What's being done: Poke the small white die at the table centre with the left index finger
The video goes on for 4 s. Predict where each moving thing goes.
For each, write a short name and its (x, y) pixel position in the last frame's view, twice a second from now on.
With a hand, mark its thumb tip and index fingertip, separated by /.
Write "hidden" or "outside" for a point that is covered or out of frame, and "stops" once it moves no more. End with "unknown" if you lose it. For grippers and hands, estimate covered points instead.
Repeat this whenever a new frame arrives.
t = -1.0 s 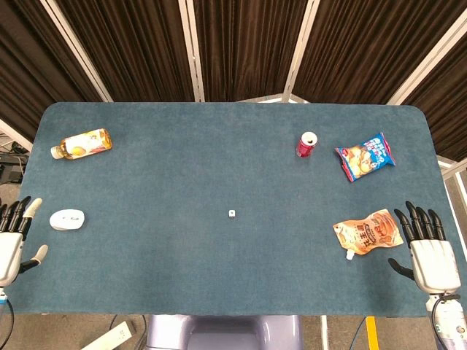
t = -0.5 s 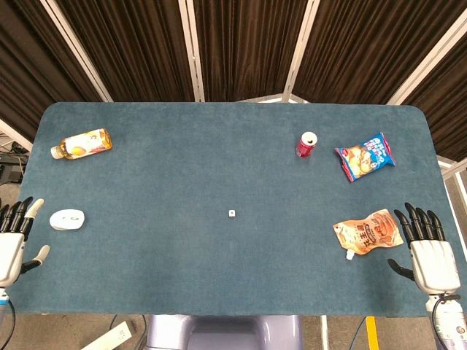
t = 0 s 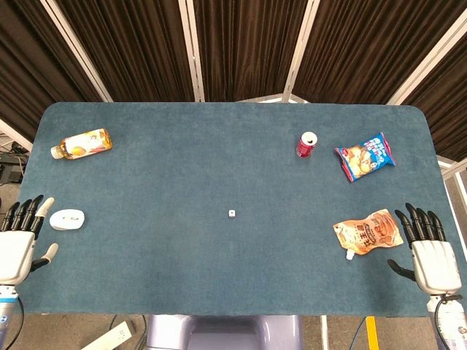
left robot hand: (55, 245)/(52, 199) (103, 237)/(114, 194) (150, 233)/(170, 197) (193, 234)/(213, 206) (212, 235)/(230, 209) (215, 238)/(233, 213) (214, 242)/(233, 219) (207, 243)/(226, 216) (197, 237)/(216, 201)
right robot hand: (389, 261)/(397, 211) (393, 258)/(405, 208) (400, 256)/(415, 206) (405, 255)/(423, 205) (407, 254)/(427, 204) stops

